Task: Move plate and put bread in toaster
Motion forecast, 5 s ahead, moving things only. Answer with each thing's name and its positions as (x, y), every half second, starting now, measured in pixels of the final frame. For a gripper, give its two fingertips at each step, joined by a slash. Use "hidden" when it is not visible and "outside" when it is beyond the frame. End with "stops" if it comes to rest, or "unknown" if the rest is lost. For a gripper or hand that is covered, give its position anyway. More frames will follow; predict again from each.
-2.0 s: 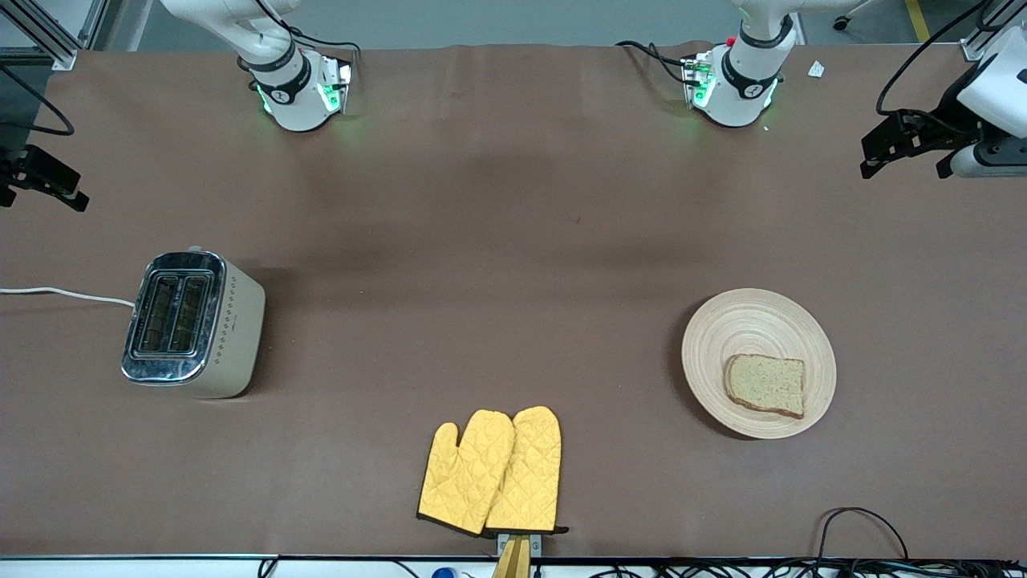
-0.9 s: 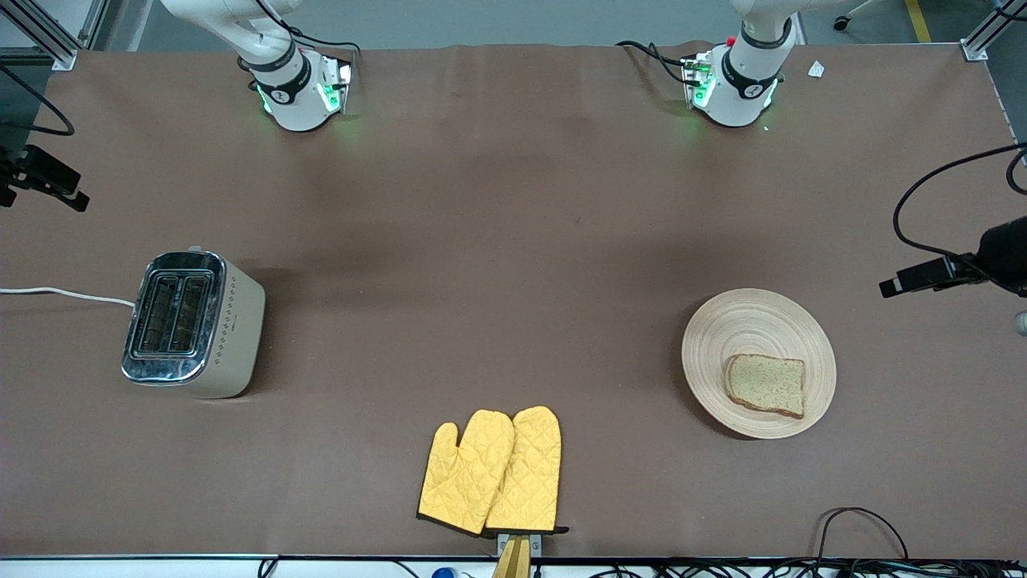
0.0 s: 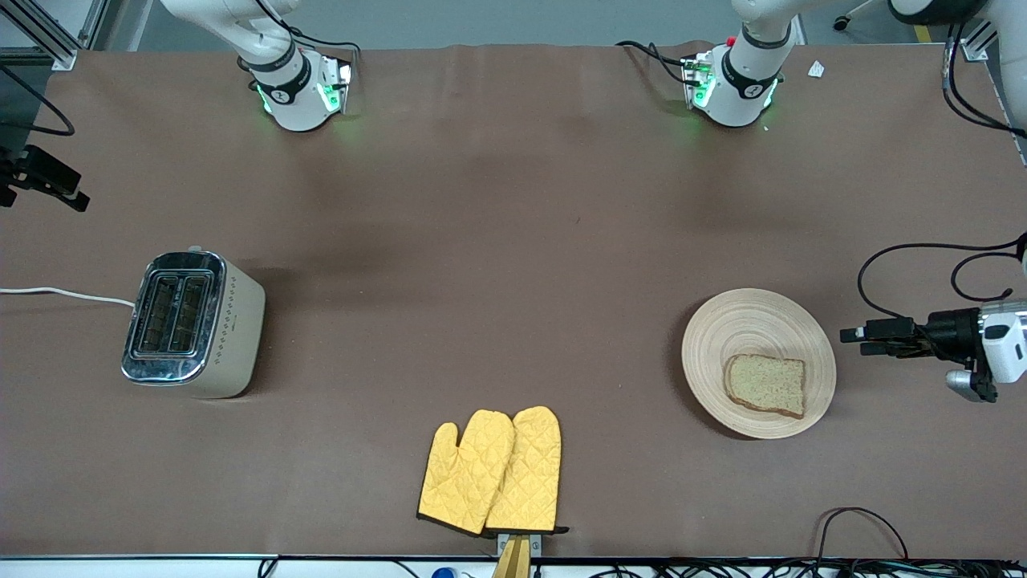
round wooden plate: (757, 363) (757, 363) (758, 363) (762, 361) (762, 361) (762, 361) (762, 361) (739, 369) (674, 366) (580, 351) (515, 333)
slice of bread: (765, 384) (765, 384) (766, 384) (769, 384) (769, 384) (769, 384) (769, 384) (745, 391) (680, 392) (587, 374) (523, 354)
robot's left gripper: (843, 337)/(861, 349) (841, 348)/(849, 356) (825, 361)/(830, 365) (833, 366)/(837, 368) (854, 366)/(858, 367) (831, 364)/(834, 365) (819, 363)/(821, 364) (803, 370)/(804, 371) (744, 372)/(745, 373) (637, 347)/(639, 348) (576, 330)/(578, 330)

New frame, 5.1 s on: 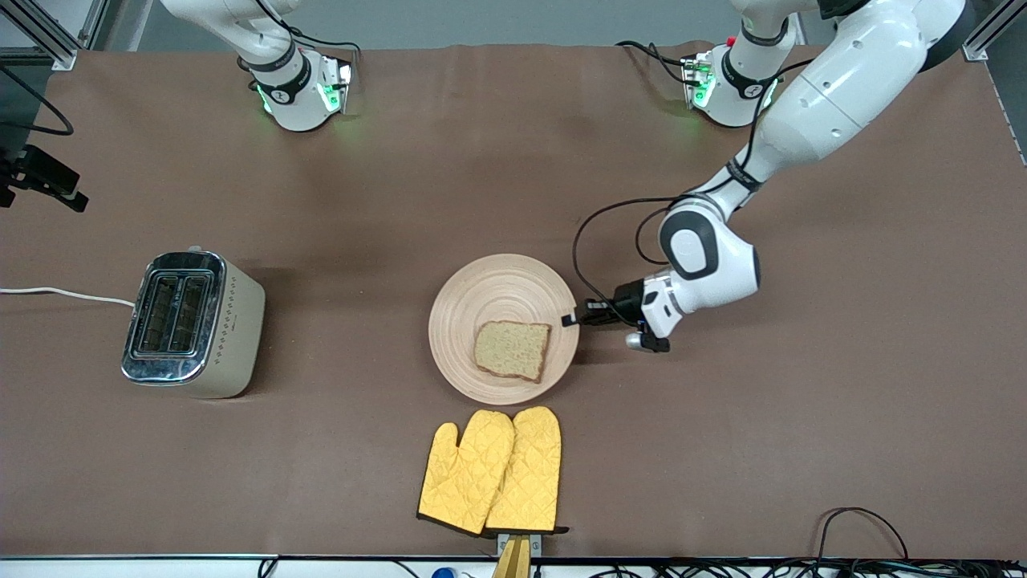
slice of bread: (512, 350) (504, 342) (505, 342) (505, 342) (505, 342) (505, 342) (505, 342) (485, 343) (374, 332) (265, 318) hidden
robot's left gripper: (564, 323)/(566, 324) (558, 321)/(564, 322) (609, 366)/(626, 368) (686, 416)/(706, 413) (768, 416)/(798, 408) (825, 350)/(880, 343) (908, 267)/(982, 265) (894, 211)/(968, 210) (885, 216)/(957, 215) (879, 217)/(951, 217) (871, 215)/(944, 216)
robot's right gripper: (10, 199)/(79, 204) (30, 204)/(100, 202) (192, 248)/(250, 252) (391, 317)/(433, 333) (446, 324)/(482, 339) (456, 323)/(484, 334) (463, 329)/(480, 336) (470, 330)/(471, 331) (359, 322)/(361, 323) (147, 302)/(150, 302) (92, 298)/(95, 298)

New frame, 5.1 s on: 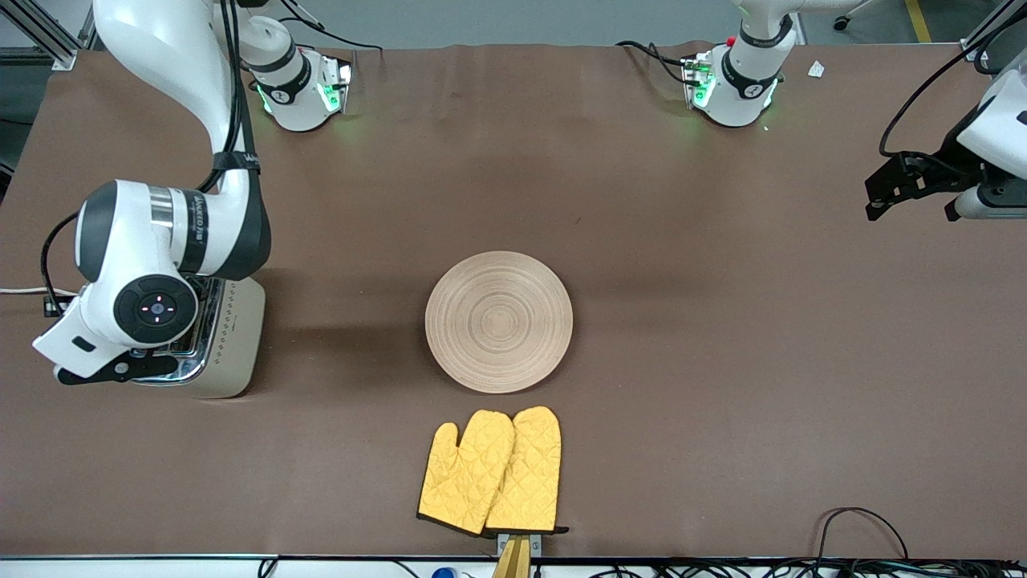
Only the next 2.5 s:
robot's right gripper: (90, 301)/(93, 301) (132, 315)/(134, 315) (137, 317)/(170, 322) (68, 273)/(137, 288) (8, 222)/(73, 233) (2, 210)/(69, 218)

